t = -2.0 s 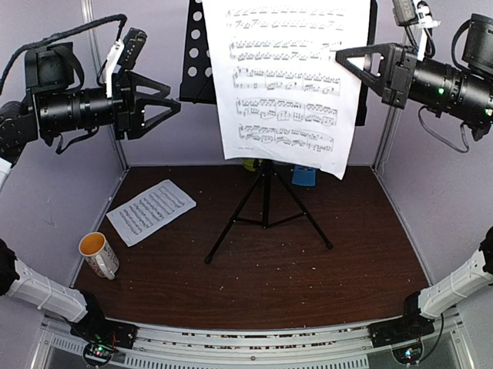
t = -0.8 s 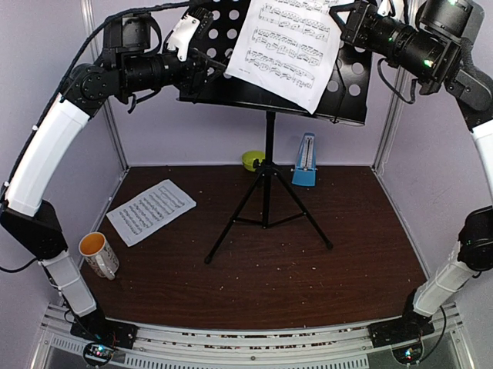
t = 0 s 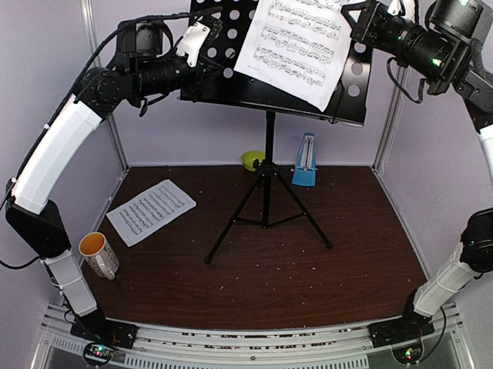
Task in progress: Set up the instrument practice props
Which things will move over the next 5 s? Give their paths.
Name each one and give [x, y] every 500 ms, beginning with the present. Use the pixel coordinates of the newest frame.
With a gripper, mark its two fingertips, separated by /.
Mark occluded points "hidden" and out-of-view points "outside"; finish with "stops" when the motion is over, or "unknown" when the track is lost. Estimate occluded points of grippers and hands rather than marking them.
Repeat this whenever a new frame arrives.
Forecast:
sheet music page: [297, 43] [289, 44] [278, 45] [261, 46] [248, 46] [242, 47] [240, 49] [242, 49] [238, 50] [235, 50] [231, 48]
robot's left gripper: [219, 69]/[222, 70] [216, 66]/[216, 66] [218, 64]/[219, 65] [220, 63]/[221, 64] [220, 64]/[221, 64] [220, 64]/[221, 65] [220, 64]/[221, 65] [220, 64]/[221, 65] [220, 64]/[221, 65] [220, 64]/[221, 65] [216, 56]/[229, 65]
robot's right gripper: [345, 10]/[346, 10] [345, 10]/[345, 10] [318, 12]/[319, 12] [301, 9]/[301, 9] [285, 12]/[285, 12] [271, 12]/[273, 12] [267, 12]/[282, 12] [278, 12]/[278, 12] [264, 16]/[264, 16] [257, 18]/[269, 18] [254, 26]/[282, 25]

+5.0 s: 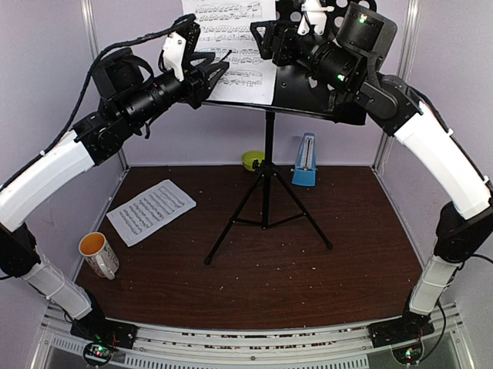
robot's left gripper: [216, 56]/[229, 65] [188, 53]/[209, 65] [150, 134]/[170, 133] [155, 197]/[173, 195] [137, 231]/[153, 221] [129, 248]/[142, 236] [124, 253]/[137, 240] [126, 245]/[133, 238] [132, 236]/[132, 236] [131, 225]/[131, 225] [139, 202]/[153, 196]
robot's right gripper: [254, 26]/[282, 25] [288, 0]/[327, 7] [324, 29]/[360, 37] [353, 91]/[384, 98] [362, 117]/[391, 127] [366, 117]/[394, 127] [367, 117]/[396, 127] [376, 115]/[404, 126] [380, 114]/[408, 126] [370, 113]/[399, 124] [354, 117]/[384, 125]

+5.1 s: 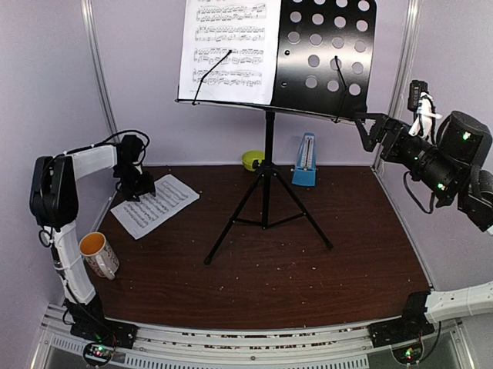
sheet music page: [155, 206] [155, 206] [163, 223] [169, 239] [169, 239] [174, 241] [188, 242] [198, 242] [195, 237] [192, 237] [191, 238]
robot's left gripper: [140, 201]/[155, 195] [148, 221]/[160, 215] [161, 239]/[172, 233] [177, 243]/[191, 235] [134, 229]/[153, 217] [142, 228]/[156, 215] [175, 229]/[182, 221] [182, 227]/[187, 219] [184, 227]/[187, 218] [171, 221]/[180, 213] [163, 217]/[173, 211]
robot's right gripper: [357, 116]/[386, 125] [372, 112]/[399, 125] [370, 113]/[398, 125] [358, 120]/[387, 129] [364, 122]/[392, 132] [368, 124]/[395, 135] [357, 128]/[386, 137] [356, 126]/[385, 135] [355, 124]/[385, 132] [356, 124]/[385, 132] [360, 123]/[389, 132]

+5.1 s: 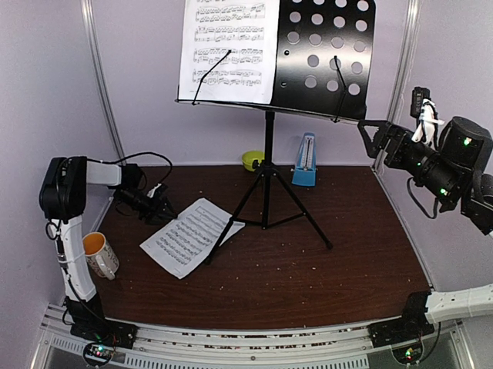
sheet music page: [191, 238] [211, 239] [212, 239] [213, 235] [204, 224] [188, 213] [184, 233] [204, 270] [219, 285] [223, 287] [225, 290]
robot's left gripper: [167, 224]/[177, 217] [195, 236]/[202, 230] [202, 243]/[207, 235] [204, 243]/[207, 240] [191, 221]/[192, 221] [168, 205]/[168, 205] [157, 237]/[157, 237] [188, 260]/[188, 261] [217, 262]/[217, 262] [223, 264]/[223, 264] [225, 268]/[225, 268]
robot's right gripper: [361, 123]/[390, 132] [361, 123]/[390, 132] [367, 121]/[395, 131] [367, 121]/[395, 131] [367, 121]/[395, 131] [355, 127]/[381, 128] [333, 165]/[348, 148] [295, 225]/[302, 188] [261, 268]/[260, 229] [239, 276]/[234, 241] [241, 284]/[233, 251]

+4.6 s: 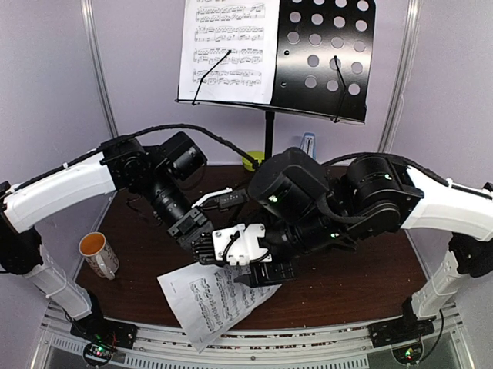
sheet music page: [223, 287] [225, 291] [225, 287] [231, 278] [239, 252] [248, 170] [279, 124] [293, 105] [305, 90] [327, 95] [369, 85]
robot's left gripper: [224, 264]/[224, 264] [224, 268]/[224, 268] [225, 267]/[225, 267] [222, 259]/[224, 266] [172, 184]/[177, 197] [174, 163]/[177, 178] [208, 140]/[210, 158] [239, 117]/[239, 118] [244, 88]/[244, 88] [270, 99]/[270, 99] [272, 61]/[279, 63]
robot's right gripper: [237, 279]/[231, 245] [241, 284]/[233, 252] [242, 276]/[238, 257] [240, 263]/[240, 263] [268, 242]/[268, 242] [312, 164]/[312, 164] [332, 138]/[332, 138] [354, 122]/[354, 122] [356, 113]/[359, 110] [369, 81]/[371, 81] [420, 67]/[421, 67]

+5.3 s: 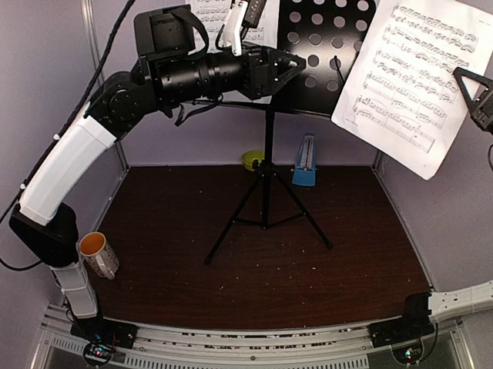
sheet music page: [417, 78] [422, 74] [410, 67] [368, 67] [311, 54] [259, 43] [254, 33] [259, 36] [259, 34] [266, 37] [287, 43]
robot's left gripper: [290, 59]/[305, 64] [321, 82]/[343, 93] [292, 48]/[319, 71] [300, 40]/[311, 54] [295, 56]/[295, 56] [245, 27]/[245, 27] [235, 15]/[235, 15] [240, 19]/[240, 19] [234, 16]/[235, 16] [250, 25]/[250, 25] [274, 36]/[274, 36]
robot's right gripper: [453, 70]/[453, 70] [460, 66]/[461, 66] [457, 51]/[457, 51] [411, 44]/[411, 44] [376, 38]/[380, 39] [360, 31]/[371, 36] [337, 61]/[351, 66] [333, 75]/[342, 79] [334, 78]/[335, 79] [330, 75]/[331, 75] [326, 75]/[327, 75]

